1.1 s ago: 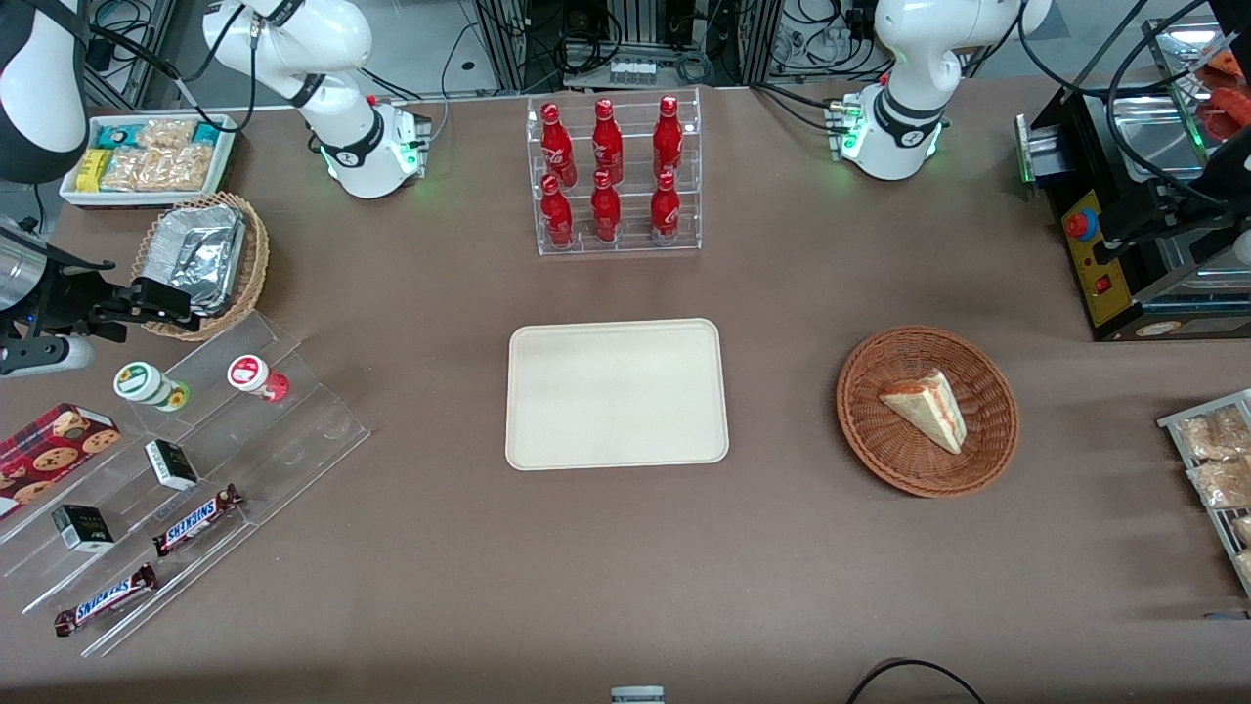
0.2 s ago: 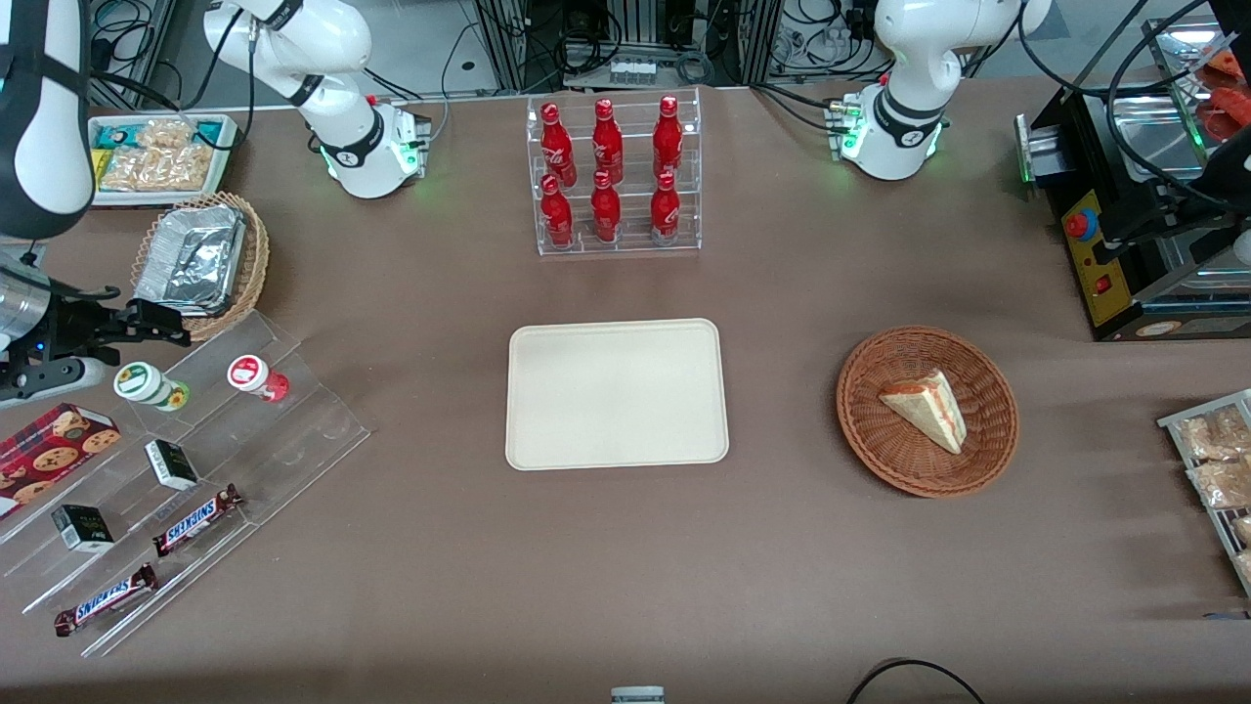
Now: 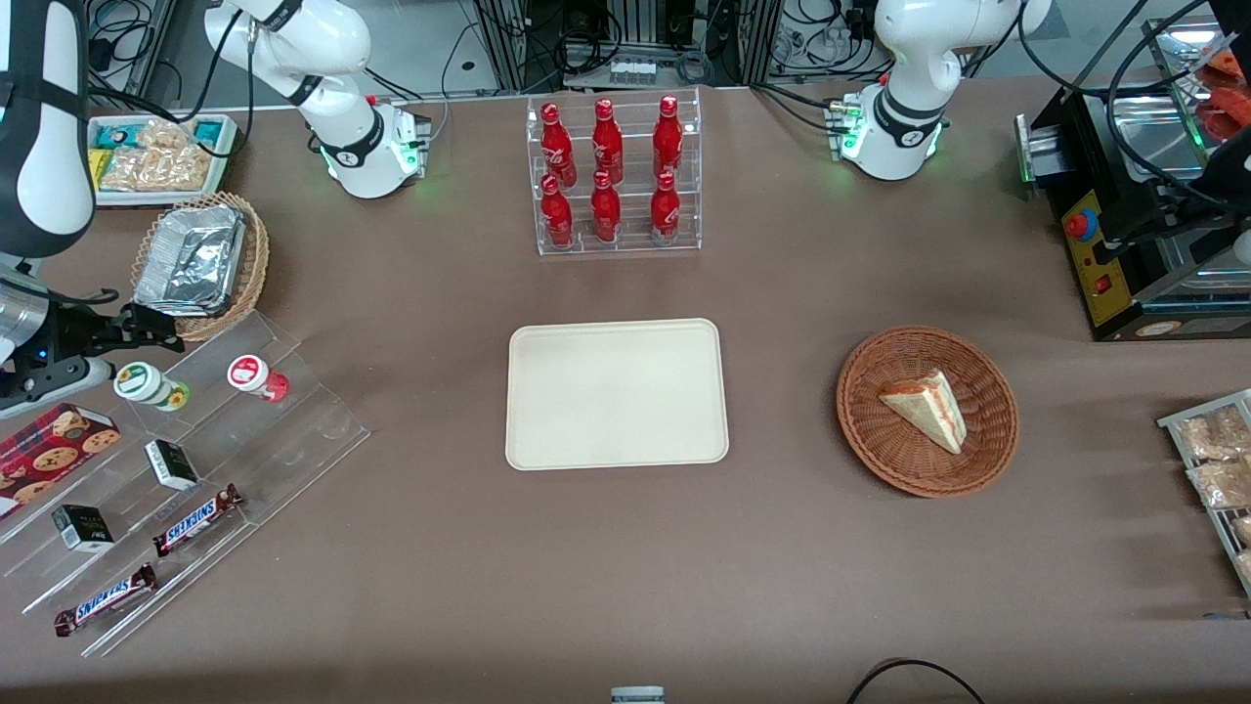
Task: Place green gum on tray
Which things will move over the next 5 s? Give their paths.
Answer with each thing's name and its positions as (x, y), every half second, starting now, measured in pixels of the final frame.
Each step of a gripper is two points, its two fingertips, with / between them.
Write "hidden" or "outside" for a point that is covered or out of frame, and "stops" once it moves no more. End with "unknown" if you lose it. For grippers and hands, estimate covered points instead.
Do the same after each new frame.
green gum bottle with white lid: (150, 387) (150, 387) (150, 387) (150, 387) (150, 387) (149, 390) (175, 395) (270, 391) (392, 379) hidden hidden
gripper: (118, 371)/(180, 347) (92, 392)/(147, 352) (100, 402)/(151, 358) (109, 404)/(158, 361) (128, 399)/(162, 368) (128, 400)/(158, 373) (141, 405)/(173, 378) (242, 397)/(276, 375) (375, 377)/(410, 363) (489, 383)/(524, 376) (554, 384)/(588, 382)

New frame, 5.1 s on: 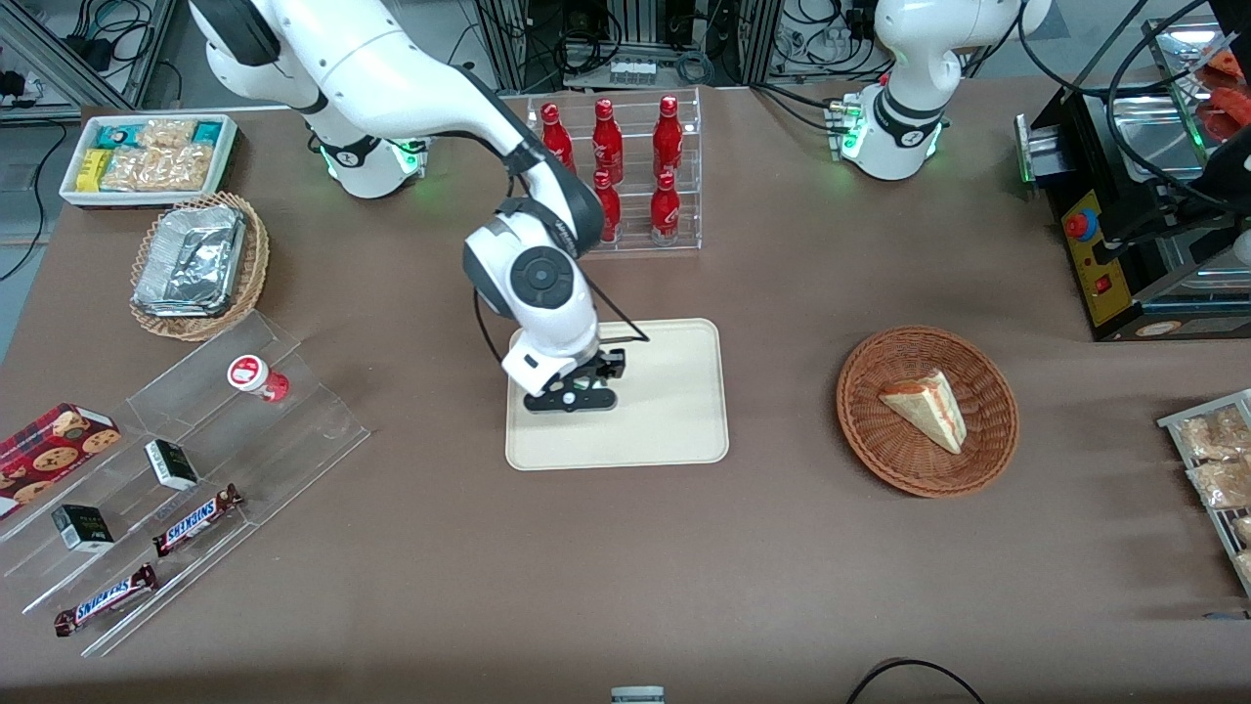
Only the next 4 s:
gripper: (569, 383)/(602, 381) (597, 382)/(629, 381) (594, 388)/(634, 386) (589, 391)/(641, 386) (580, 386)/(633, 379) (543, 365)/(600, 354) (462, 379)/(522, 362) (288, 402)/(353, 383) (196, 379)/(264, 367)

